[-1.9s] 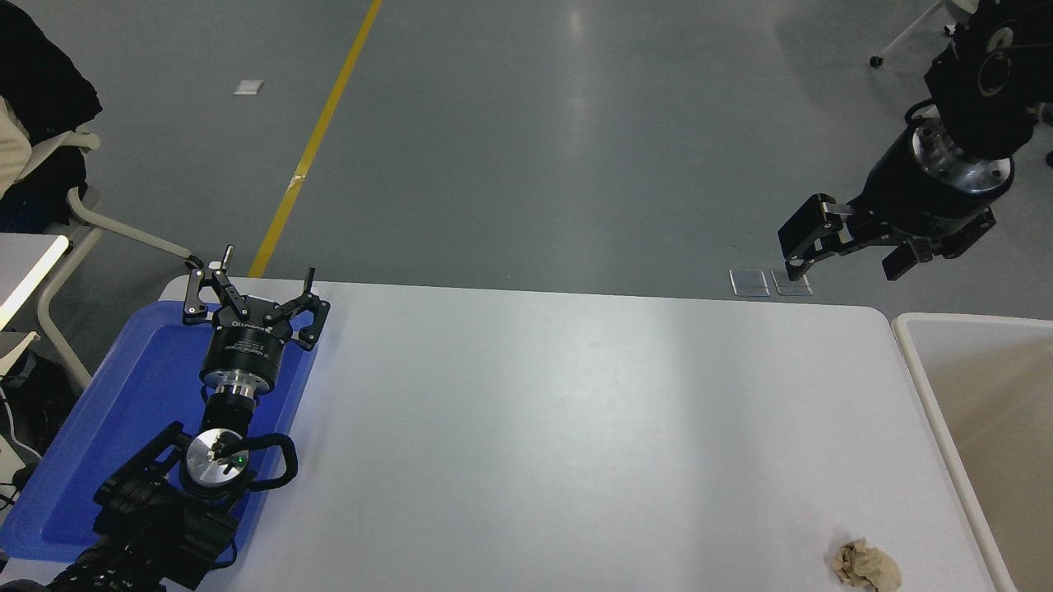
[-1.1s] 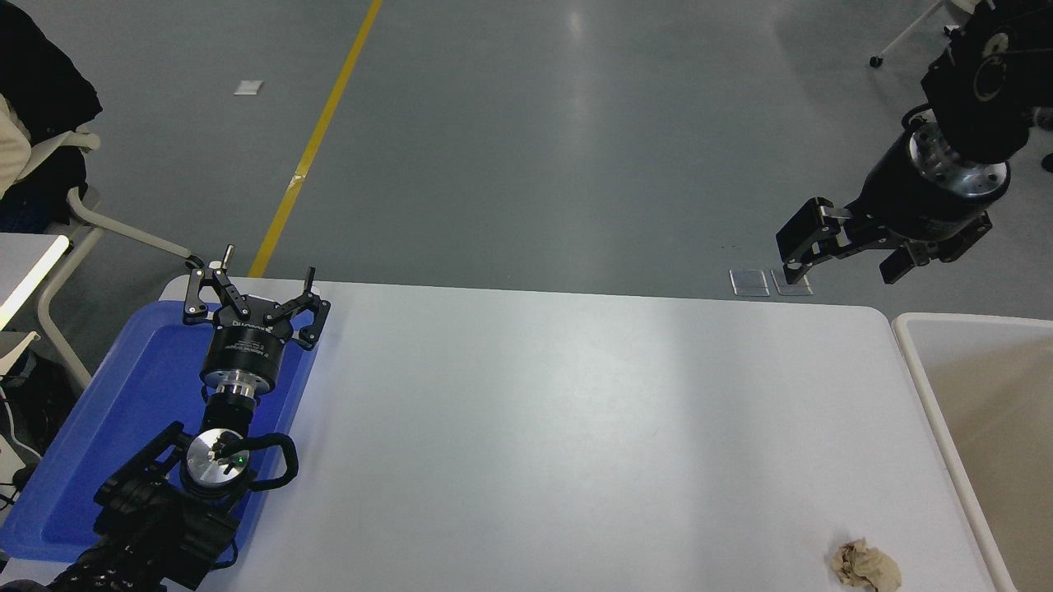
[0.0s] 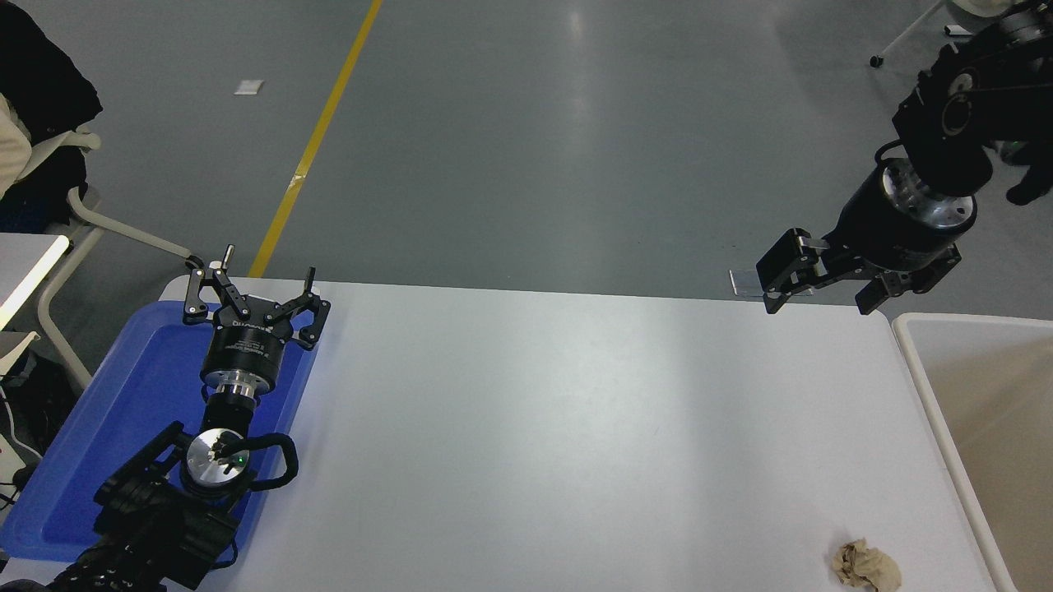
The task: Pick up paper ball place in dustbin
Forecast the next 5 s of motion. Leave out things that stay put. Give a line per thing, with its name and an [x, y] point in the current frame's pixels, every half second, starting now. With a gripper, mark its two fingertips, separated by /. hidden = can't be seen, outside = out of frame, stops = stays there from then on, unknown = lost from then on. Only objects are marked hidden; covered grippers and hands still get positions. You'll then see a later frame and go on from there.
crumpled brown paper ball: [867, 567] [867, 567] [867, 567] [867, 567] [867, 567] [867, 567] [867, 569] [863, 569] [896, 542] [927, 496] [973, 395]
robot's right gripper: [775, 304]/[860, 306] [780, 322]/[865, 324] [798, 419]/[875, 418] [823, 513]/[905, 525] [822, 538]/[897, 546] [834, 563]/[907, 566] [849, 569]/[888, 571] [867, 575]/[867, 575] [894, 556]/[894, 556] [935, 512]/[935, 512] [975, 433]/[975, 433]

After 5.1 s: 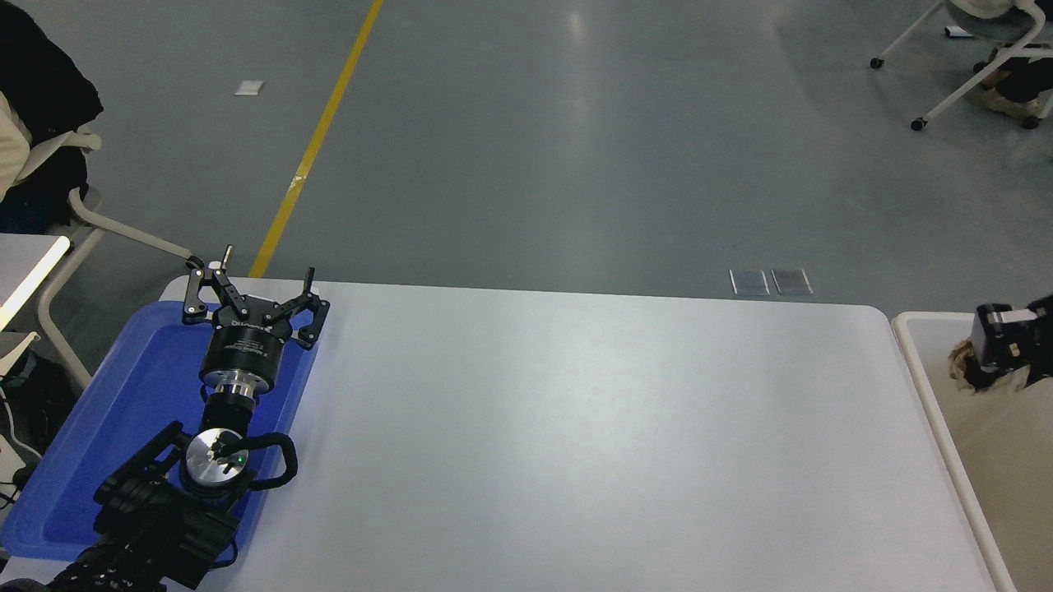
crumpled brown paper ball: [986, 367] [1005, 314] [1038, 326] hidden hidden hidden hidden hidden hidden hidden hidden
robot's right gripper: [988, 401]/[988, 401] [1012, 322]/[1012, 322] outside outside outside outside outside outside outside outside outside

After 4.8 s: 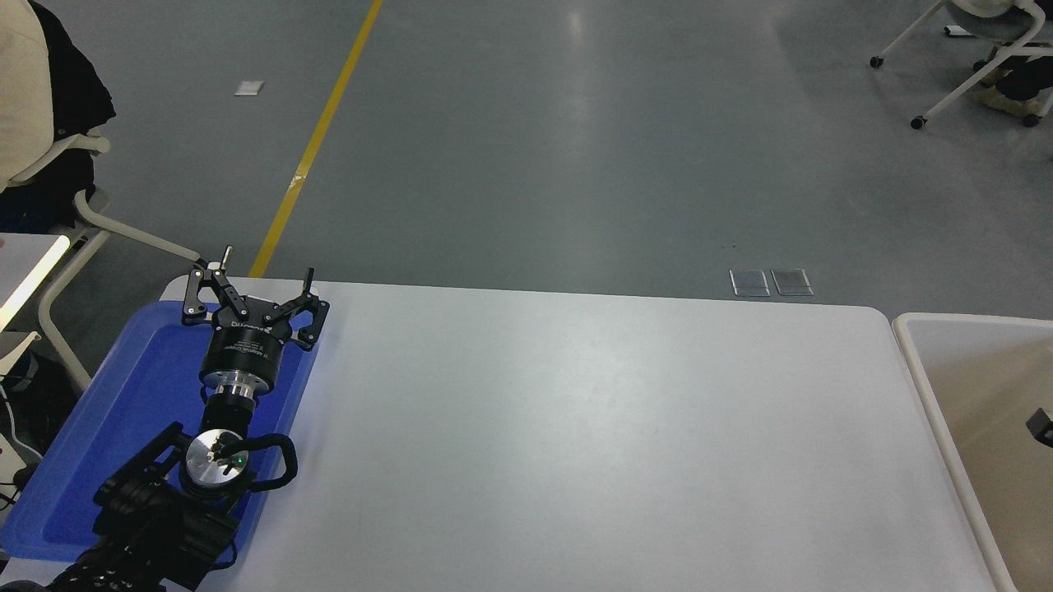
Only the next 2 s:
robot's right gripper: outside outside outside [1012, 213]/[959, 271] [886, 234]/[824, 275]

